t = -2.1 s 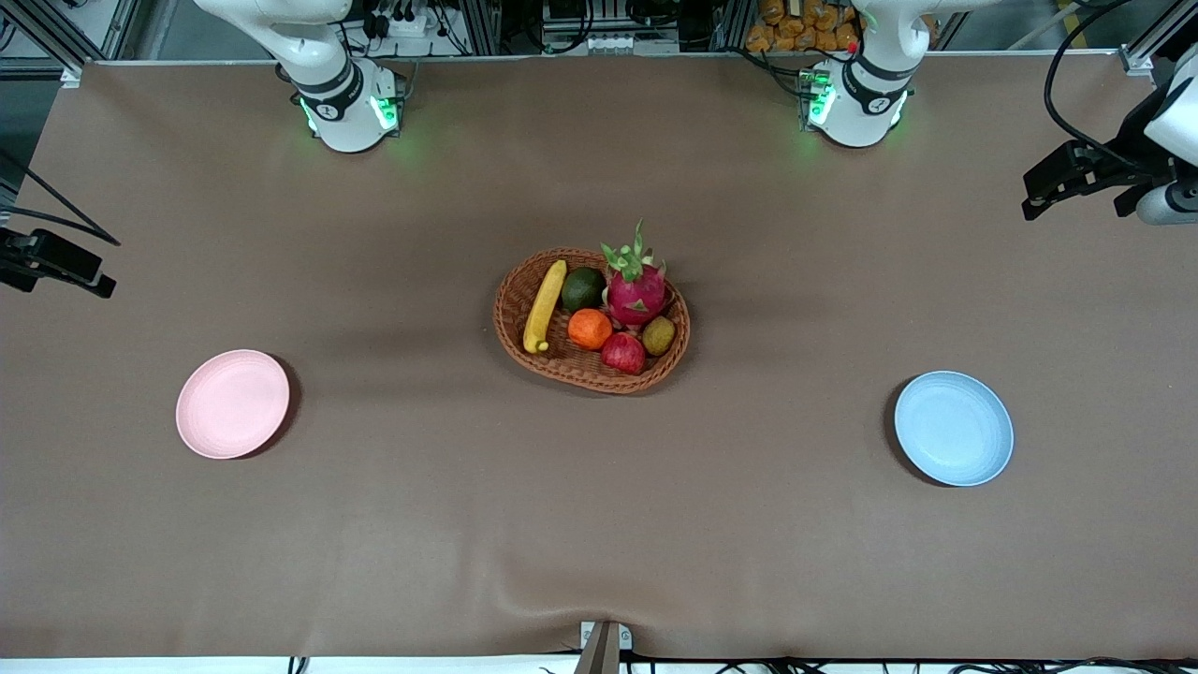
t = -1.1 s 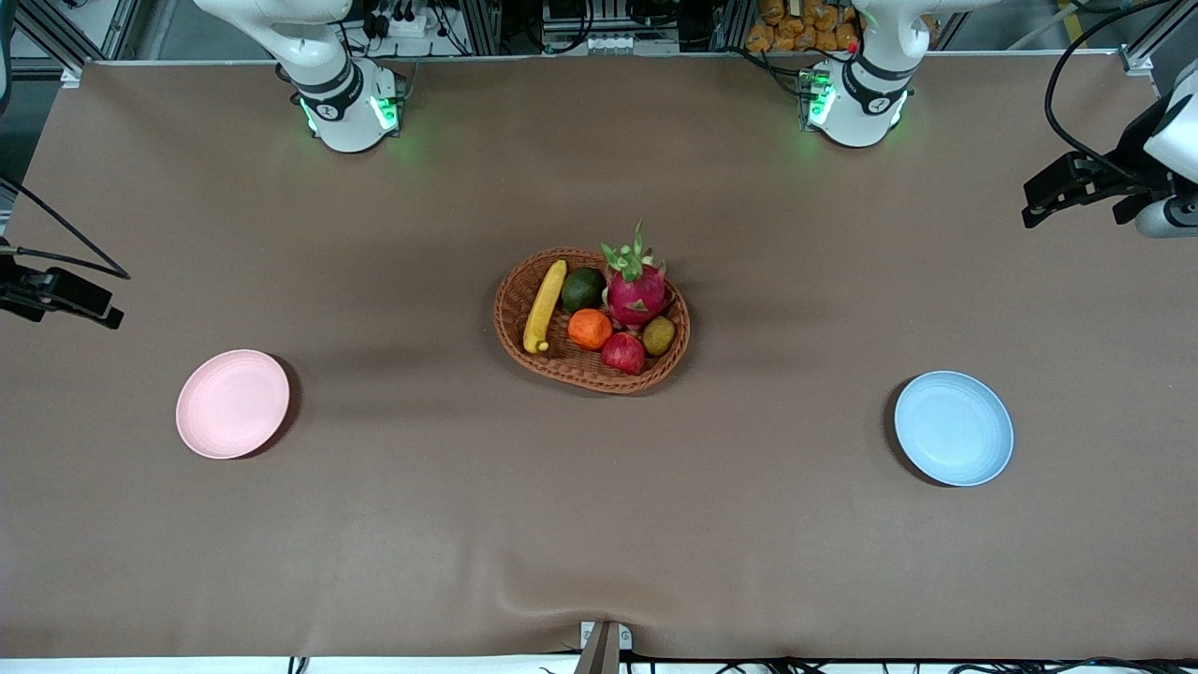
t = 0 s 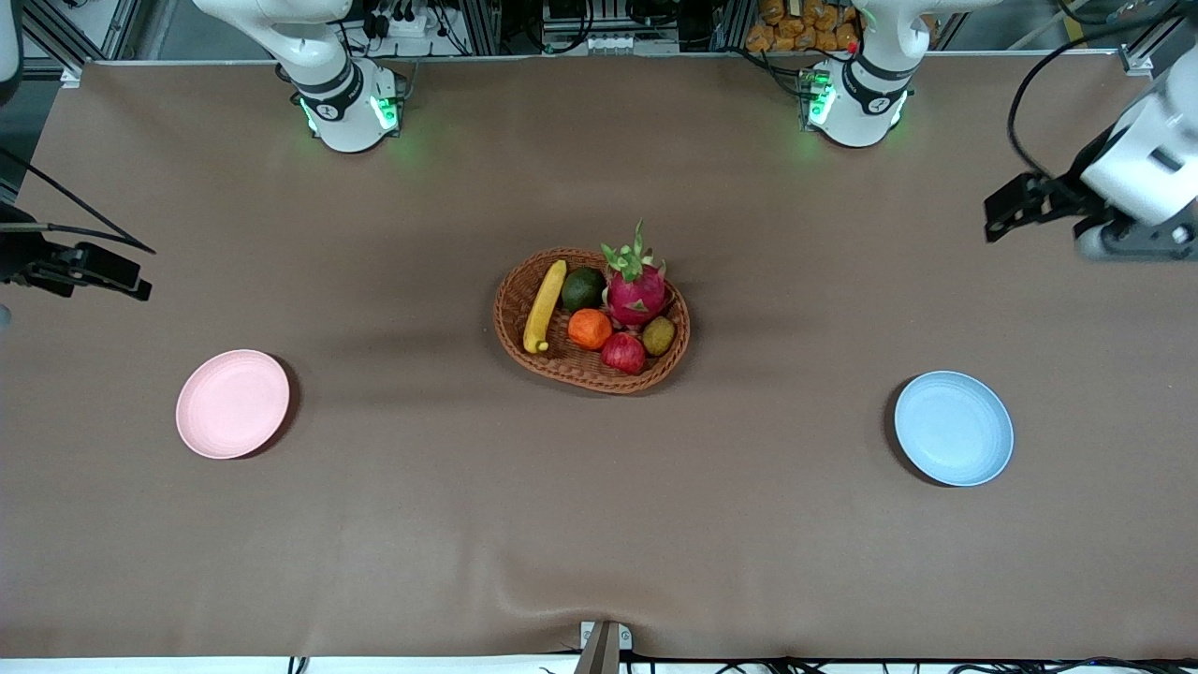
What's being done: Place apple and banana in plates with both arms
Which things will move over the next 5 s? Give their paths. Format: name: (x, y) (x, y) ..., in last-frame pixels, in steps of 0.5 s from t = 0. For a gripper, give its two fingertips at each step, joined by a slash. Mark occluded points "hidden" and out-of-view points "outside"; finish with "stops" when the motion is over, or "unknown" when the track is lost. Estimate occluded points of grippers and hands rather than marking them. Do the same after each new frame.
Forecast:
red apple: (623, 352) (623, 352) (623, 352) (623, 352) (623, 352) hidden hidden hidden hidden (949, 376) (967, 395)
robot's left gripper: (992, 235)/(1074, 235) (888, 293)/(960, 295) (751, 336)/(813, 332) (662, 355)/(718, 346) (610, 349)/(661, 340) (596, 351)/(644, 344) (600, 355)/(645, 350) (604, 358)/(643, 353) (697, 357)/(744, 346) (899, 375)/(949, 373) (945, 404)/(988, 405)
robot's right gripper: (75, 291)/(146, 294) (44, 273)/(115, 280) (44, 272)/(115, 279) (60, 248)/(129, 244) (84, 277)/(150, 265) (246, 337)/(304, 317) (331, 355)/(385, 335) (407, 347)/(457, 319) (434, 358)/(476, 324) (504, 353)/(542, 317) (517, 368)/(553, 330)

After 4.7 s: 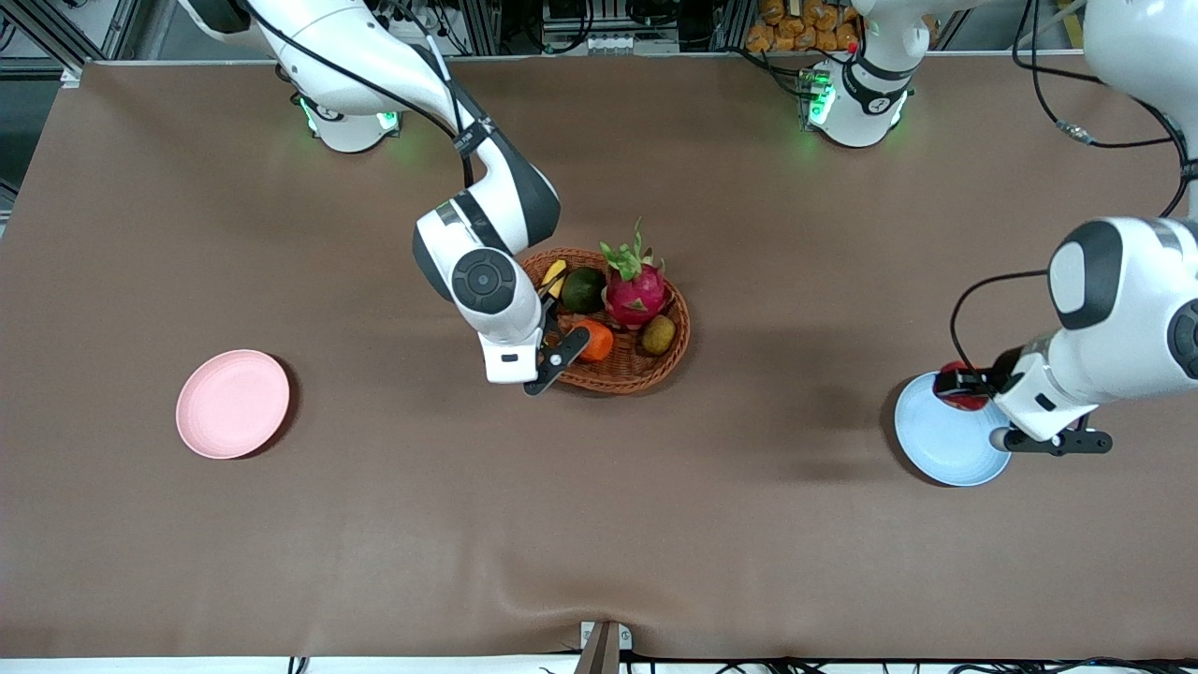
yellow banana: (543, 307) (543, 307) (543, 307) (546, 302) (548, 300) (543, 294) (538, 289) (530, 286) (509, 300) (423, 315) (307, 331)
robot's left gripper: (939, 390)/(986, 390) (952, 408)/(993, 410) (955, 414)/(1003, 416) (962, 404)/(1018, 408) (946, 393)/(1004, 394) (916, 378)/(978, 377) (945, 341)/(1014, 340) (974, 311)/(1050, 308) (996, 304)/(1074, 299) (992, 297)/(1068, 293) (953, 290)/(1030, 290)
robot's right gripper: (512, 363)/(548, 325) (521, 369)/(554, 333) (524, 367)/(552, 337) (536, 351)/(543, 343) (538, 353)/(546, 344) (529, 335)/(537, 326) (519, 338)/(528, 329) (519, 338)/(528, 329) (507, 345)/(516, 337) (396, 370)/(407, 362) (263, 389)/(274, 381)

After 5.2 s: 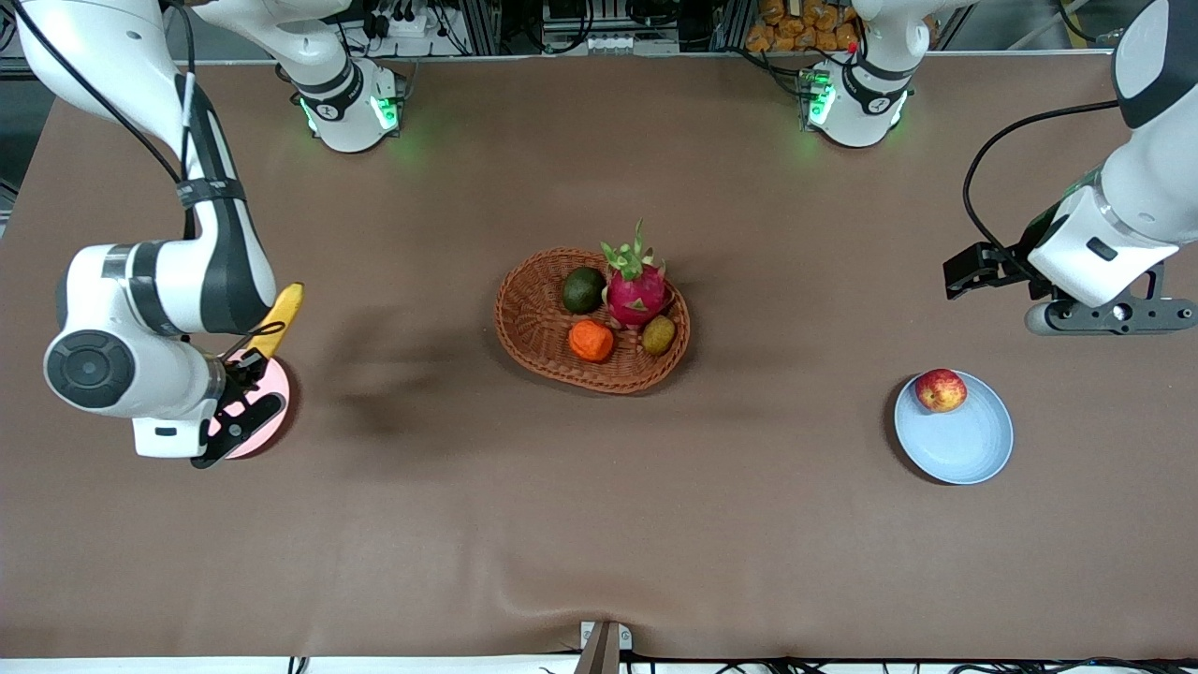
yellow banana: (262, 337) (220, 372) (206, 388) (209, 393) stops
robot's left gripper: (952, 292)/(1028, 292) (948, 294)/(1023, 294) (948, 294)/(1024, 294) (955, 288)/(1032, 287) (957, 289)/(1034, 287) (963, 287)/(1041, 285) (986, 285)/(1064, 280) (993, 283)/(1072, 278) (1016, 267)/(1098, 259) (1019, 237)/(1102, 227) (1035, 228)/(1119, 220)
robot's right gripper: (239, 393)/(250, 385) (199, 420)/(210, 411) (196, 432)/(206, 423) (193, 439)/(206, 426) (170, 460)/(215, 418) (165, 438)/(217, 396) (149, 369)/(211, 327) (139, 276)/(210, 259) (76, 233)/(150, 236) (49, 212)/(124, 217) (37, 194)/(114, 199)

